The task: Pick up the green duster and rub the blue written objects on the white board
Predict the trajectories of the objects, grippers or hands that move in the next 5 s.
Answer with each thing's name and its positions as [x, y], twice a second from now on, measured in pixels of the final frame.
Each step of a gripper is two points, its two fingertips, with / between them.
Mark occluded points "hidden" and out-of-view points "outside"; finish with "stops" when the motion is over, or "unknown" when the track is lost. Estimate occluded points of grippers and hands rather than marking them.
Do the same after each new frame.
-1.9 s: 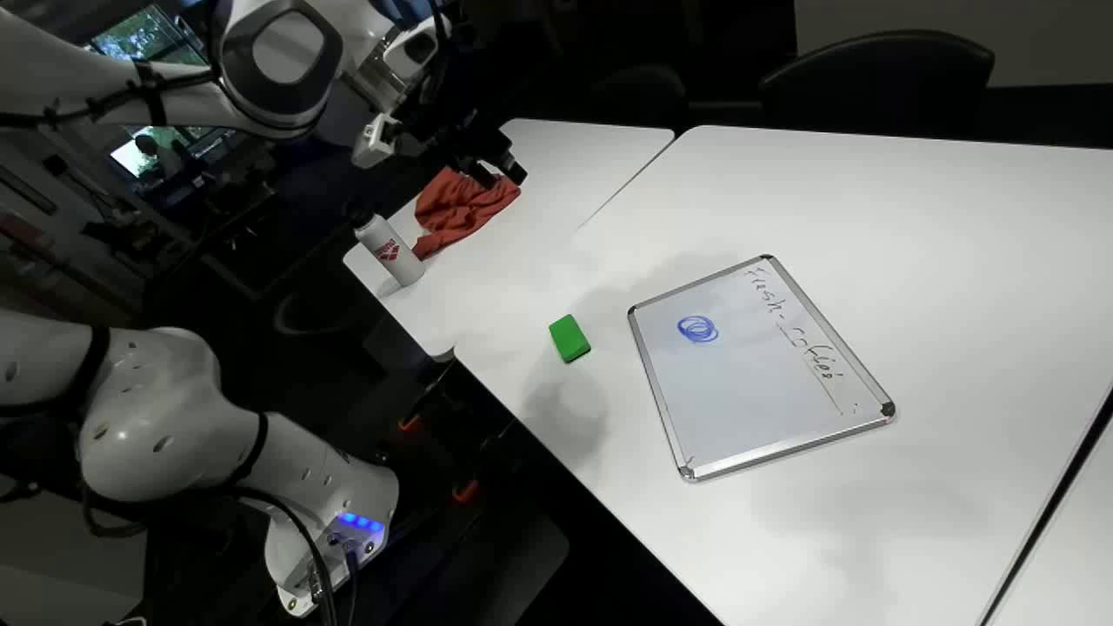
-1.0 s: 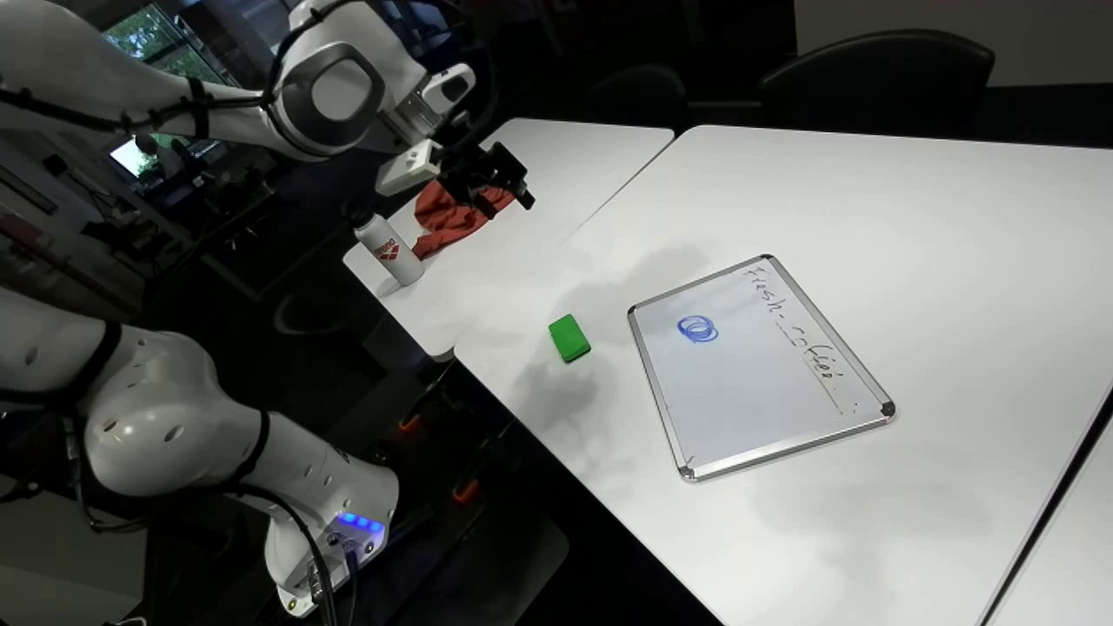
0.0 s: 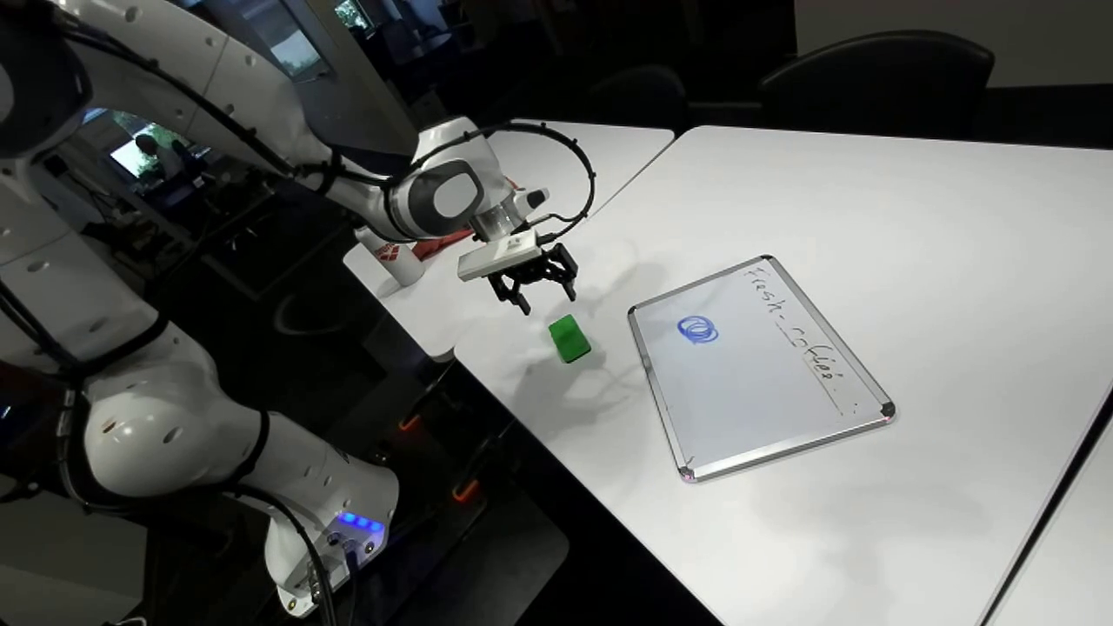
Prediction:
gripper: [573, 297]/[531, 311] [572, 296]/[536, 325] [565, 311]/[531, 339] [563, 314]/[528, 341] [566, 316]/[531, 341] [573, 313]/[537, 336] [579, 314]/[541, 336] [579, 318]/[541, 339] [579, 321]/[541, 341] [576, 328]/[549, 343] [576, 327]/[554, 339]

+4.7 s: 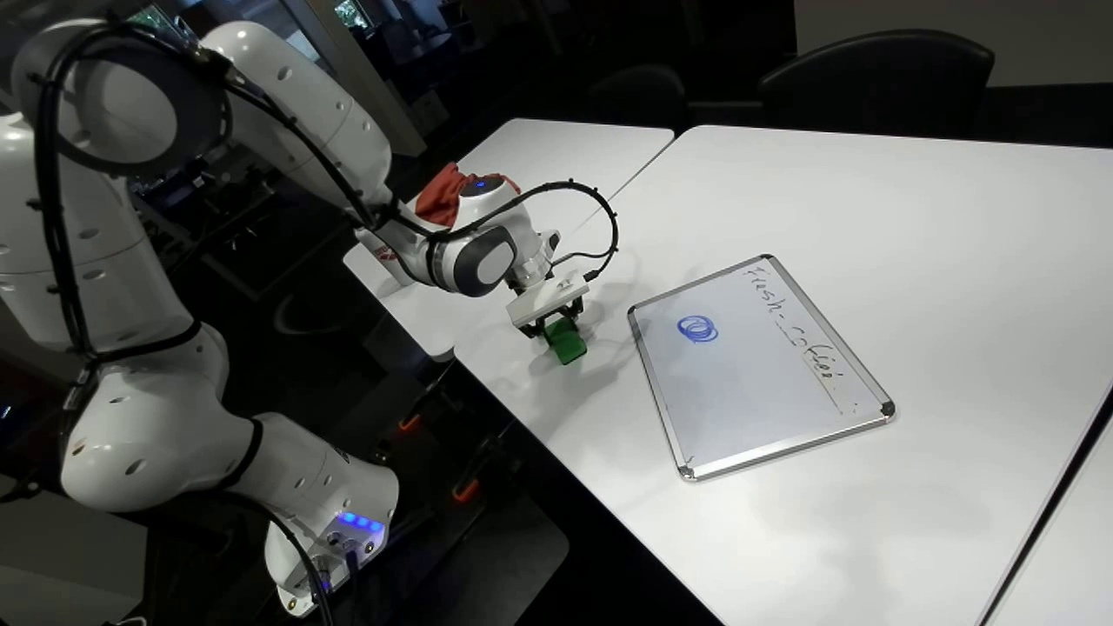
green duster: [565, 341] [588, 329] [610, 317] [632, 308] [654, 308] [677, 311] [702, 324] [716, 330] [713, 329] [702, 320] [682, 323]
gripper: [575, 329]/[552, 342] [578, 320]/[556, 331] [604, 298]/[580, 307] [642, 293]/[615, 301] [652, 289]/[624, 296] [696, 295]/[665, 299] [722, 310]/[691, 311] [735, 318]/[704, 319] [731, 318]/[701, 319] [718, 310]/[689, 313] [697, 311]/[669, 315]

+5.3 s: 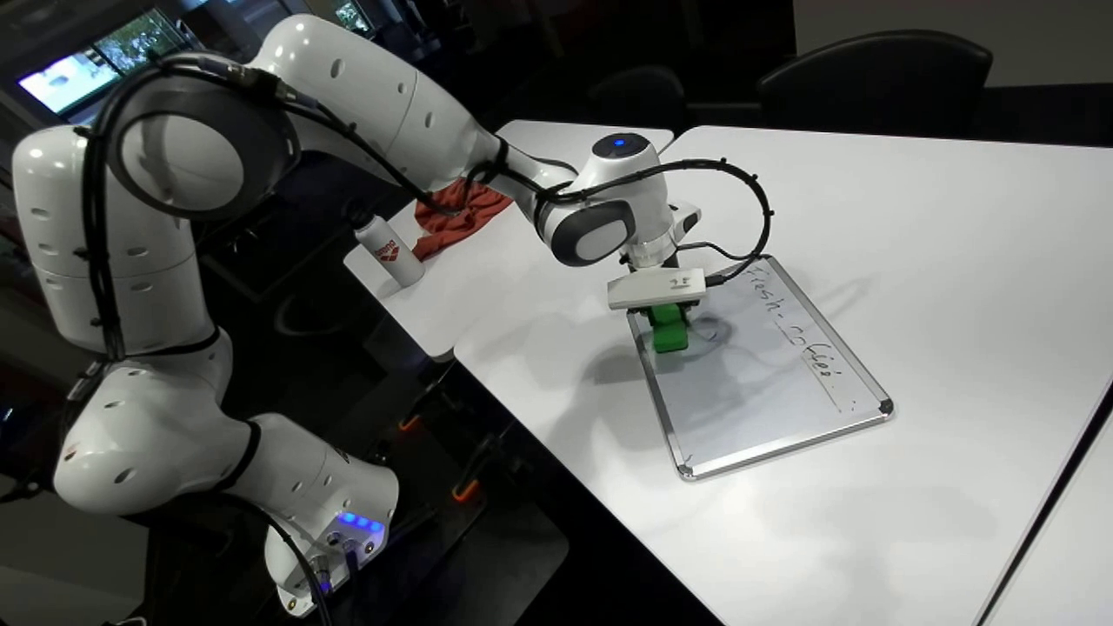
green duster: [668, 329] [685, 339] [713, 356] [726, 348] [721, 335] [725, 344] [720, 339] [695, 329] [631, 304] [577, 285] [565, 291]
gripper: [684, 319]/[656, 323] [701, 326]/[673, 330] [732, 343]/[701, 345] [746, 332]/[715, 334] [739, 318]/[708, 321] [745, 331]/[714, 331] [740, 329]/[709, 329] [715, 321]/[686, 322] [653, 284]/[626, 291] [580, 277]/[557, 286] [576, 281]/[553, 291]

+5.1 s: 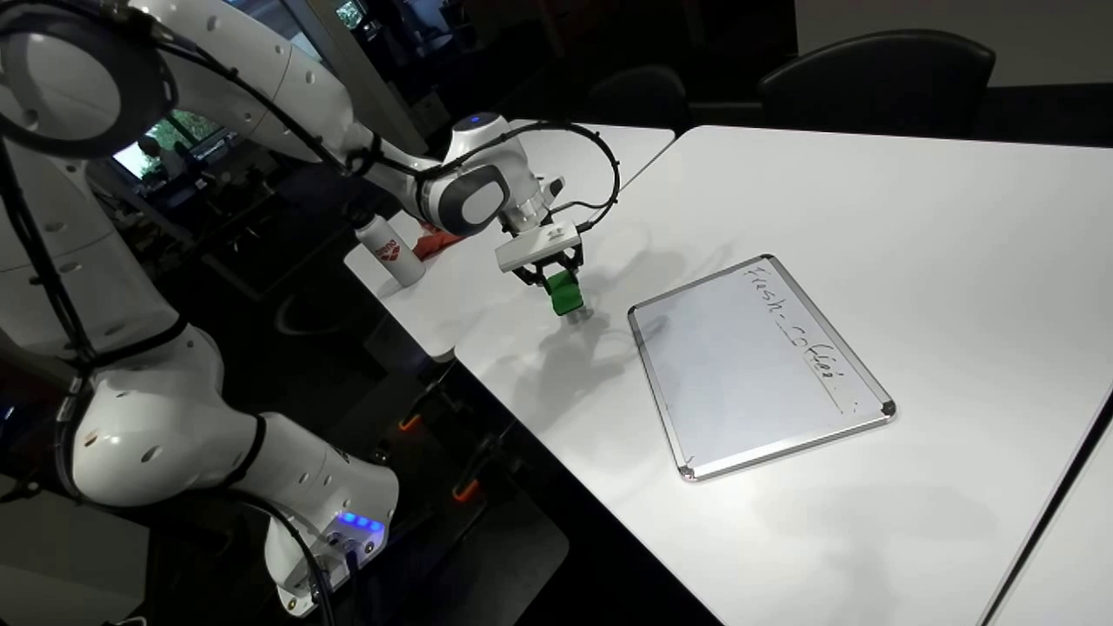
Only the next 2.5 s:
gripper: [575, 282]/[553, 291] [563, 289]/[542, 300] [566, 282]/[535, 301] [549, 255]/[516, 279] [532, 213]/[498, 243] unknown

